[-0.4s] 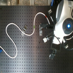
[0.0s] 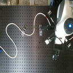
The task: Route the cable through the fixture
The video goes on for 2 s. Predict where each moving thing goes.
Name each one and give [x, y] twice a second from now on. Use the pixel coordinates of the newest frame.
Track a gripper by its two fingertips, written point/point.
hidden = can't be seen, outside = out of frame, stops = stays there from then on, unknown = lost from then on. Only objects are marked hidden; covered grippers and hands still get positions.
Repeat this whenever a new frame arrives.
robot's right gripper: [55, 31]/[55, 30] [58, 31]/[57, 30] [56, 31]/[56, 30] [53, 30]/[53, 30] [49, 30]/[49, 30]

